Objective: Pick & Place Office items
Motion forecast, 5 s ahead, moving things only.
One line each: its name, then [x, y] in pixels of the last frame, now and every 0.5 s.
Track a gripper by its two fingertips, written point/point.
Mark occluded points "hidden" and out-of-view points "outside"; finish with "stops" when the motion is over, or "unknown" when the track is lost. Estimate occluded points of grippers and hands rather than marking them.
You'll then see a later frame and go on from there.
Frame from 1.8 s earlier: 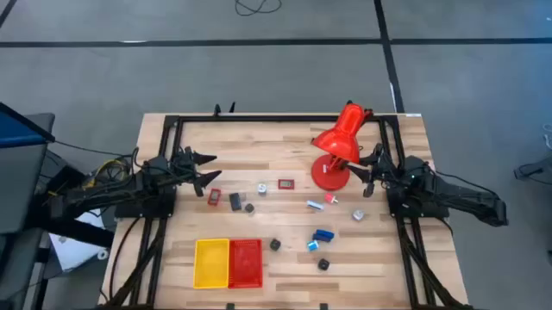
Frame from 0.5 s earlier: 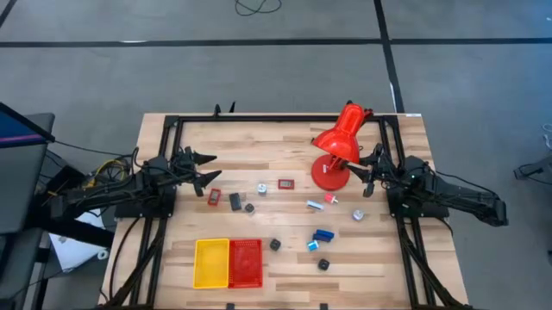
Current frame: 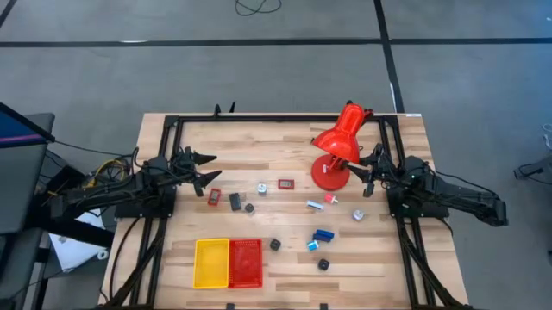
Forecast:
robot's left gripper: [217, 158]/[221, 171] [217, 158]/[221, 171] [217, 158]/[221, 171] [219, 162]/[222, 174] [222, 170]/[225, 179] [217, 187]/[224, 199] [209, 194]/[219, 203] stops

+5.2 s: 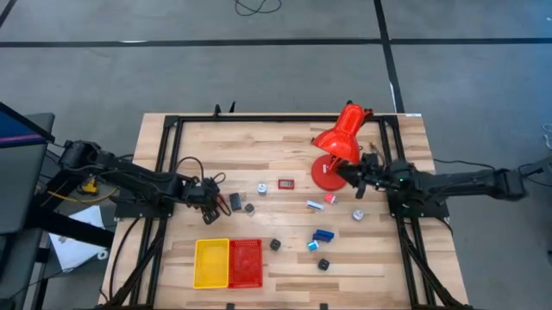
small red rectangular case: hidden hidden [221, 203] [234, 201] [241, 183] [241, 183] [241, 183] [239, 189] stops
robot's left gripper: [212, 200]/[216, 206] [213, 202]/[216, 208] [220, 208]/[222, 215] [232, 198]/[233, 207] [239, 179]/[240, 188] [240, 178]/[241, 187] [240, 178]/[241, 188] [239, 176]/[243, 191] [238, 182]/[241, 195] [238, 186]/[239, 192] [238, 189]/[239, 192]
robot's right gripper: [335, 172]/[335, 168] [317, 193]/[318, 182] [293, 199]/[296, 188] [270, 196]/[275, 192] [250, 188]/[254, 181] [244, 183]/[248, 177] [246, 183]/[247, 182] [244, 191]/[245, 188] stops

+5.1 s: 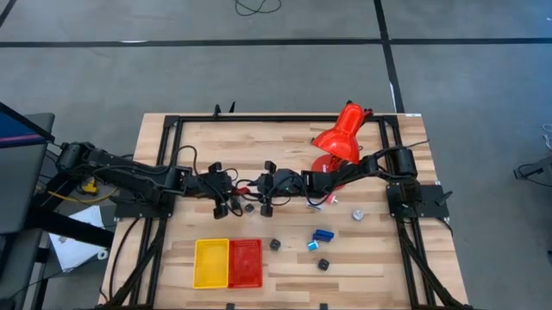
small red rectangular case: [241, 191] [234, 206] [222, 234] [215, 250] stops
robot's left gripper: [238, 190]/[238, 193] [231, 205]/[231, 207] [218, 236]/[218, 238] [210, 250]/[211, 252] [211, 249]/[211, 252] [211, 249]/[211, 252] [211, 249]/[211, 252] [211, 247]/[211, 253] [215, 233]/[216, 242] [226, 196]/[230, 210] [228, 163]/[235, 176]
robot's right gripper: [246, 192]/[247, 184] [259, 187]/[263, 170] [265, 177]/[271, 161] [266, 176]/[273, 161] [266, 176]/[273, 161] [266, 176]/[273, 161] [266, 176]/[273, 161] [266, 176]/[273, 161] [265, 185]/[270, 169] [266, 194]/[268, 176] [269, 154]/[277, 138]

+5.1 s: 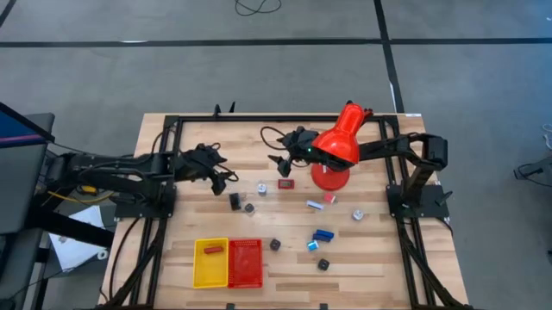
robot's left gripper: [227, 161]/[234, 172] [231, 173]/[233, 187] [237, 191]/[232, 204] [243, 195]/[236, 208] [237, 201]/[229, 213] [229, 199]/[222, 211] [228, 199]/[224, 208] [231, 196]/[227, 207] [225, 194]/[219, 211] [220, 194]/[215, 210] [220, 198]/[218, 206]
robot's right gripper: [268, 154]/[277, 139] [266, 165]/[272, 148] [267, 194]/[268, 175] [267, 192]/[269, 174] [269, 197]/[269, 179] [268, 199]/[268, 181] [269, 199]/[269, 181] [269, 199]/[268, 181] [270, 201]/[269, 183] stops

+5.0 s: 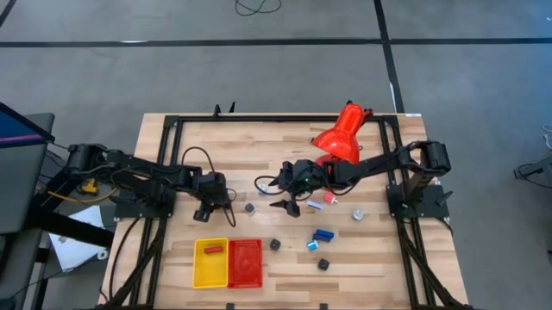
small black rectangular case: [224, 202] [232, 198] [244, 208] [242, 220] [244, 219] [244, 220] [243, 224] [245, 219] [247, 206] [246, 205] [243, 212]
robot's left gripper: [220, 198]/[217, 206] [227, 196]/[227, 204] [240, 210]/[240, 215] [240, 221]/[237, 227] [241, 221]/[239, 227] [243, 221]/[239, 227] [244, 219]/[239, 227] [247, 208]/[241, 224] [248, 198]/[246, 212] [246, 203]/[246, 207] [244, 209]/[243, 211]
robot's right gripper: [270, 205]/[269, 187] [267, 208]/[265, 188] [261, 217]/[258, 197] [250, 227]/[245, 208] [249, 227]/[244, 212] [248, 221]/[246, 216] [249, 222]/[248, 219] [252, 218]/[252, 215] [253, 204]/[254, 202] [253, 204]/[253, 201] [254, 211]/[255, 204]

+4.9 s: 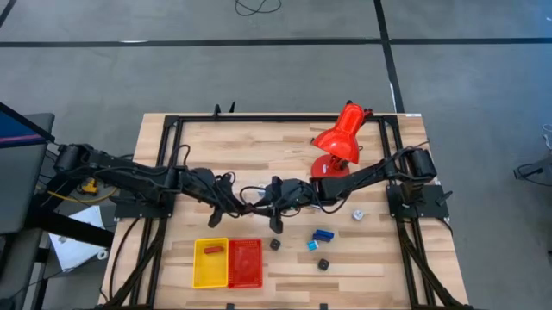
small black rectangular case: [245, 209] [233, 228] [221, 253] [217, 258] [215, 259] stops
robot's left gripper: [244, 208]/[244, 210] [228, 228]/[228, 230] [216, 254]/[216, 257] [211, 261]/[212, 264] [210, 258]/[210, 262] [210, 257]/[210, 260] [210, 255]/[210, 261] [211, 249]/[212, 260] [233, 205]/[238, 219] [247, 204]/[253, 218] [245, 197]/[253, 209]
robot's right gripper: [253, 211]/[254, 205] [265, 208]/[267, 193] [269, 198]/[274, 185] [268, 198]/[272, 185] [267, 198]/[272, 185] [267, 198]/[272, 185] [268, 198]/[272, 185] [268, 203]/[271, 190] [279, 225]/[279, 210] [285, 226]/[285, 211] [286, 220]/[287, 205]

